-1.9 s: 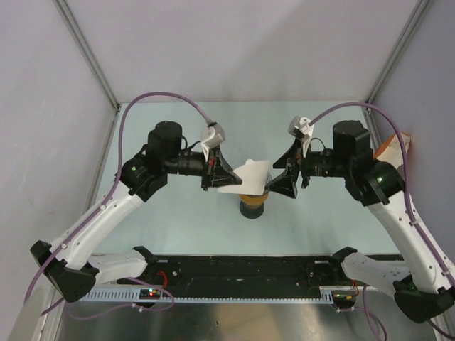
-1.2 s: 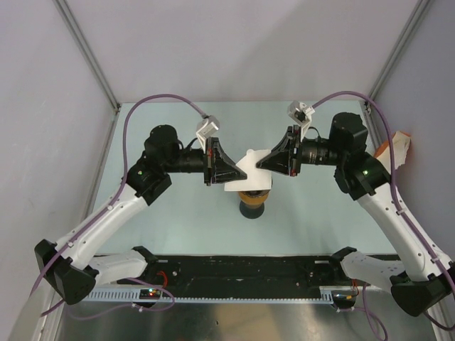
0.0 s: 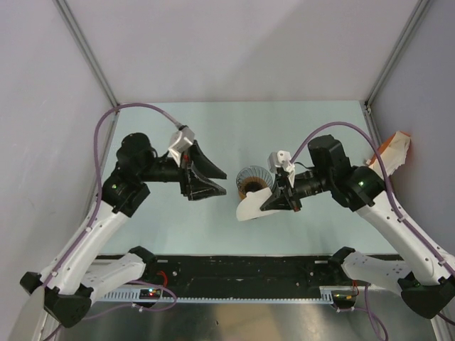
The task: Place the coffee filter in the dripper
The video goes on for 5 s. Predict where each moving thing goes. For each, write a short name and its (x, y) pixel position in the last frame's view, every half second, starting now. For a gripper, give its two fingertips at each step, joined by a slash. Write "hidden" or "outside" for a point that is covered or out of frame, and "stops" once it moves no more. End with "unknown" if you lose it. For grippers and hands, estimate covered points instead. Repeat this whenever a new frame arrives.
white paper coffee filter: (255, 205) (252, 210) (252, 211) (252, 213) (252, 214) (253, 213) (251, 212) stops
robot's left gripper: (227, 177)/(226, 191) (241, 194)/(240, 204) (243, 199)/(243, 201) (243, 200)/(243, 200) (244, 200)/(244, 200) (249, 203)/(249, 203) (250, 201)/(250, 201) (249, 199)/(249, 199) (225, 173)/(226, 191) (236, 184)/(236, 195) (241, 188)/(241, 197)
robot's right gripper: (260, 208)/(260, 208) (256, 211)/(256, 211) (255, 212)/(255, 212) (256, 214)/(256, 214) (256, 215)/(256, 215) (253, 211)/(253, 211) (253, 210)/(253, 210) (251, 209)/(251, 209) (256, 213)/(256, 213) stops

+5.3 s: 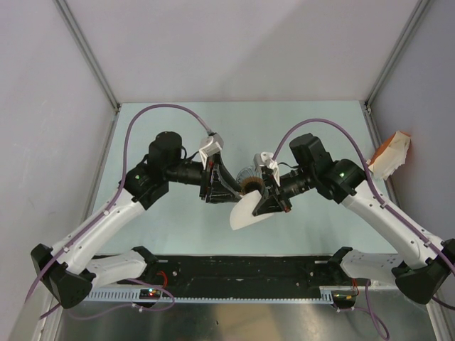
white paper coffee filter: (248, 212) (247, 212) (247, 209) (249, 203) (250, 199) (250, 195) (246, 196) (239, 204) (227, 208) (231, 198) (233, 195)
robot's left gripper: (242, 190)/(242, 199) (243, 191)/(243, 200) (244, 190)/(244, 202) (244, 193)/(244, 205) (243, 200)/(243, 204) (242, 201)/(242, 201) (237, 208)/(237, 208) (228, 208)/(228, 208) (216, 209)/(216, 209) (218, 201)/(218, 201) (220, 193)/(220, 193)
robot's right gripper: (253, 213)/(253, 213) (252, 212)/(252, 212) (252, 211)/(252, 211) (253, 207)/(253, 207) (255, 202)/(255, 202) (255, 205)/(254, 188) (263, 200)/(263, 174) (264, 209)/(260, 177) (271, 213)/(271, 179) (265, 211)/(267, 180) (247, 202)/(248, 174)

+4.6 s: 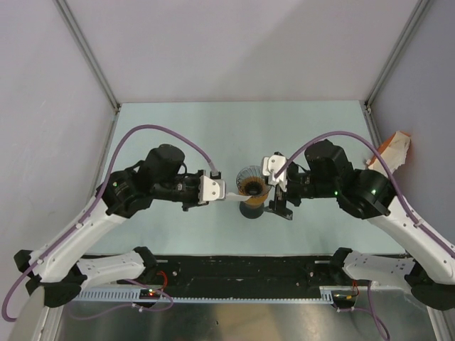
white paper coffee filter: (232, 197) (233, 195) (233, 193) (232, 190) (232, 190) (235, 186) (236, 184) (233, 176) (229, 169) (228, 176) (226, 174)
robot's left gripper: (218, 198)/(218, 198) (221, 194)/(221, 194) (222, 193)/(222, 195) (216, 169)/(222, 184) (226, 185)/(227, 189) (228, 188)/(228, 188) (229, 186)/(229, 186) (227, 164)/(233, 179) (222, 159)/(231, 167) (226, 171)/(233, 177) (225, 172)/(228, 174)
robot's right gripper: (263, 208)/(266, 177) (245, 204)/(245, 177) (241, 192)/(241, 192) (242, 192)/(242, 192) (240, 190)/(240, 190) (253, 191)/(253, 185) (251, 188)/(251, 188) (249, 181)/(249, 181) (248, 177)/(248, 177) (248, 174)/(248, 174) (250, 173)/(250, 173)

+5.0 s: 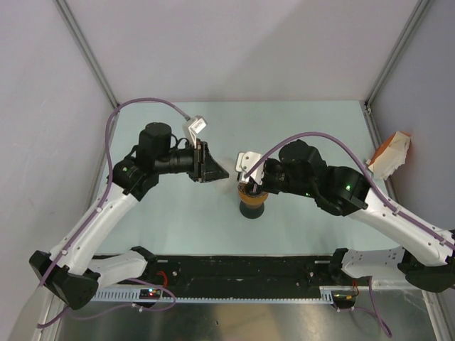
white paper coffee filter: (226, 174) (224, 175) (236, 166) (235, 169) (233, 169) (232, 158) (230, 143) (234, 143) stops
robot's left gripper: (225, 172)/(228, 174) (228, 174)/(228, 174) (230, 174)/(230, 174) (231, 175)/(231, 175) (231, 176)/(231, 176) (226, 160)/(226, 160) (218, 135)/(218, 135) (220, 135)/(220, 135) (222, 135)/(222, 135) (223, 134)/(223, 134) (227, 135)/(227, 135)
robot's right gripper: (250, 173)/(250, 173) (248, 179)/(249, 172) (257, 179)/(261, 165) (252, 182)/(253, 175) (252, 177)/(252, 177) (260, 179)/(269, 153) (263, 144)/(286, 120) (238, 142)/(262, 120) (240, 139)/(262, 122) (245, 134)/(255, 126) (243, 133)/(244, 132)

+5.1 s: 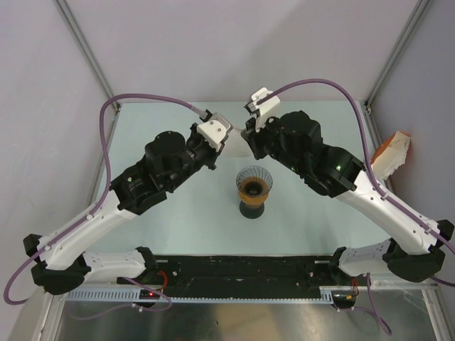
white paper coffee filter: (235, 143) (232, 146) (239, 144) (241, 143) (246, 140) (257, 147) (264, 168) (255, 202) (252, 211) stops
robot's left gripper: (228, 135)/(228, 135) (225, 134)/(225, 134) (231, 137)/(231, 137) (235, 135)/(235, 135) (226, 132)/(231, 135) (237, 136)/(242, 141) (199, 158)/(207, 188) (225, 183)/(225, 207) (234, 194)/(233, 210) (234, 205)/(234, 205) (236, 195)/(234, 213)
robot's right gripper: (243, 133)/(243, 132) (239, 138)/(254, 126) (248, 138)/(255, 132) (246, 135)/(246, 135) (255, 127)/(255, 127) (252, 129)/(252, 129) (265, 155)/(265, 155) (252, 194)/(252, 194) (247, 200)/(247, 200) stops

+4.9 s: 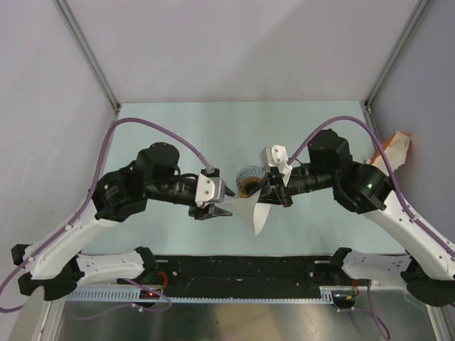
white paper coffee filter: (250, 210) (251, 209) (251, 177) (249, 129) (244, 112) (244, 108) (244, 114) (242, 128) (244, 125) (244, 120) (246, 119)
robot's left gripper: (235, 196)/(233, 214) (236, 203)/(236, 203) (232, 183)/(232, 183) (239, 144)/(239, 144) (237, 131)/(237, 131) (238, 128)/(238, 128) (235, 127)/(236, 134) (235, 128)/(235, 134) (235, 127)/(235, 127) (234, 122)/(234, 122) (224, 111)/(224, 111)
robot's right gripper: (247, 199)/(247, 199) (247, 201)/(246, 196) (275, 183)/(281, 156) (267, 151)/(277, 131) (248, 141)/(256, 119) (242, 123)/(245, 117) (248, 120)/(248, 120) (245, 137)/(245, 137) (242, 150)/(245, 135) (236, 141)/(236, 141) (238, 139)/(238, 139)

